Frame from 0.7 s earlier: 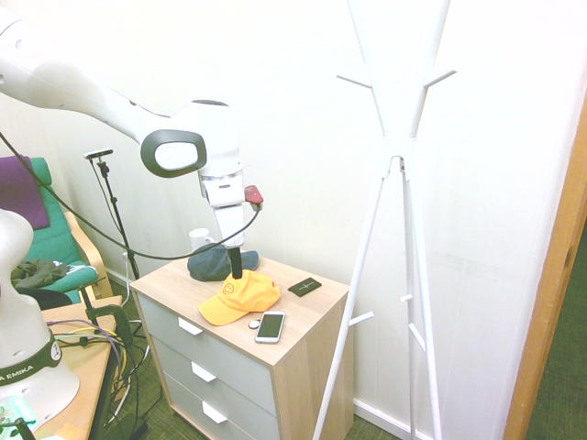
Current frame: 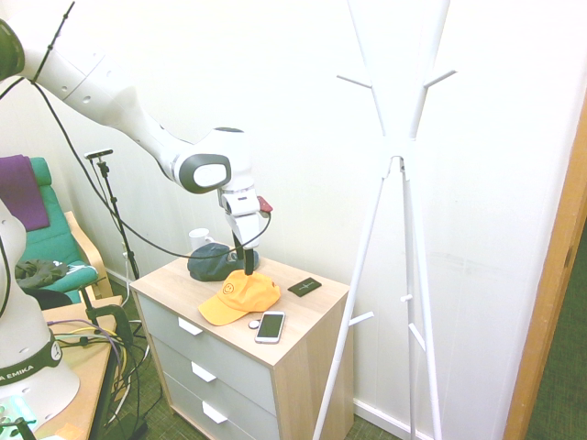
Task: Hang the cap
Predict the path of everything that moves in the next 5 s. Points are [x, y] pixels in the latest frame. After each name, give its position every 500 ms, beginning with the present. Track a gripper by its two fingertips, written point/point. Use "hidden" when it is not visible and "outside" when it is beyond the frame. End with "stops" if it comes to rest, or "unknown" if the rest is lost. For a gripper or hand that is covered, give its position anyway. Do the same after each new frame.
yellow cap: [241, 297] [242, 297] [242, 296] [243, 296] [244, 296] [245, 296] [248, 297] [267, 282] [289, 263] [300, 225] [303, 175]
black card: [305, 287] [305, 287] [305, 287] [305, 287] [305, 287] [305, 287] [305, 287] [309, 287] [314, 287] stops
gripper: [249, 268]/[242, 255] [250, 269]/[239, 258] [254, 278]/[240, 270] [260, 276]/[245, 268] [259, 278]/[245, 271] [255, 280]/[249, 276] [254, 281]/[253, 281] [278, 264]/[278, 264] [281, 241]/[281, 241] [288, 200]/[288, 200] [298, 137]/[298, 137]

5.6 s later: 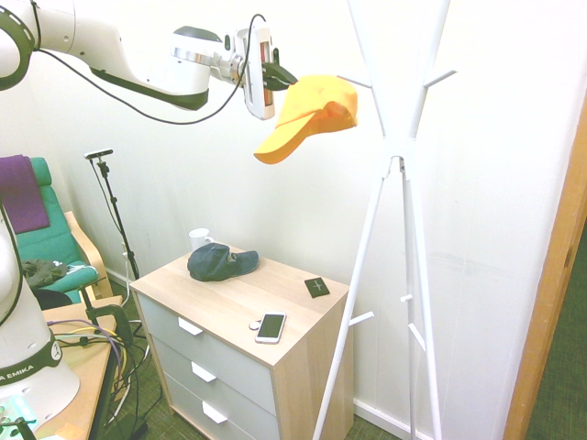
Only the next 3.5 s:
yellow cap: [307, 115] [299, 82] [304, 71] [322, 93] [335, 120] [338, 130] [337, 133] [337, 136]
gripper: [293, 84]/[293, 84] [279, 48]/[279, 48] [284, 34]/[284, 34] [302, 60]/[302, 60] [307, 107]/[307, 107] [310, 108]/[310, 110] [302, 102]/[306, 113] [307, 112]/[310, 124]

